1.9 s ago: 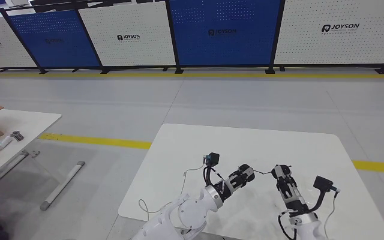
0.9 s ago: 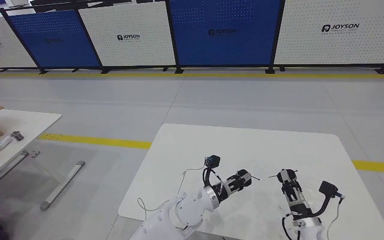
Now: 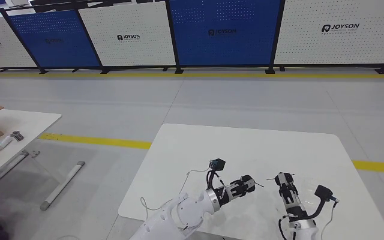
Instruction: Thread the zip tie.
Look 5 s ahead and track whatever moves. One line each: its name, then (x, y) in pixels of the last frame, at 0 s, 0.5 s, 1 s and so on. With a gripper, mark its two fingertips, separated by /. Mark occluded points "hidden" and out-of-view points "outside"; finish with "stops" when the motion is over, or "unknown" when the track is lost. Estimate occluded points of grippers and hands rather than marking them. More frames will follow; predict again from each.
black zip tie: (280, 177) (280, 179) (275, 178) stops
robot's right gripper: (280, 172)/(280, 172) (280, 175)/(280, 175) (274, 173)/(275, 173) stops

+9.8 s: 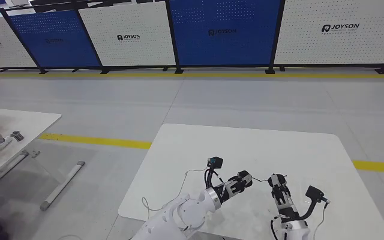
small metal cylinder: (1, 141) (5, 142) (9, 143) stops

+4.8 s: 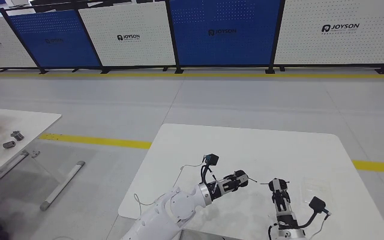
black zip tie: (275, 183) (272, 182) (272, 181) (271, 181) (269, 180) (266, 180) (264, 177) stops
robot's right gripper: (275, 178)/(275, 178) (271, 176)/(271, 176) (272, 176)/(272, 176) (271, 176)/(271, 176) (268, 176)/(268, 176) (267, 175)/(267, 175) (263, 172)/(263, 172) stops

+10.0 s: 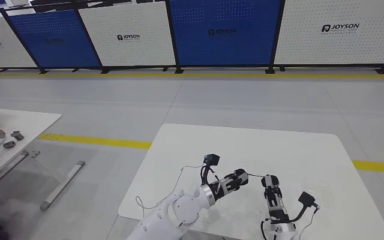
black zip tie: (264, 177) (264, 177) (263, 177) (263, 177) (262, 173) (261, 169) (260, 167) (261, 168) (262, 169) stops
robot's left gripper: (249, 173)/(249, 174) (246, 173)/(252, 174) (248, 172)/(248, 172) (245, 172)/(253, 172) (249, 172)/(249, 172) (247, 167)/(247, 167) (247, 165)/(247, 165) (246, 166)/(246, 166) (248, 167)/(248, 167) stops
robot's right gripper: (267, 174)/(267, 174) (266, 174)/(266, 174) (267, 174)/(267, 174) (266, 175)/(266, 175) (266, 174)/(266, 174) (257, 178)/(271, 180) (259, 178)/(280, 178) (260, 178)/(286, 179) (252, 176)/(286, 174) (254, 177)/(282, 174) (250, 177)/(274, 174)

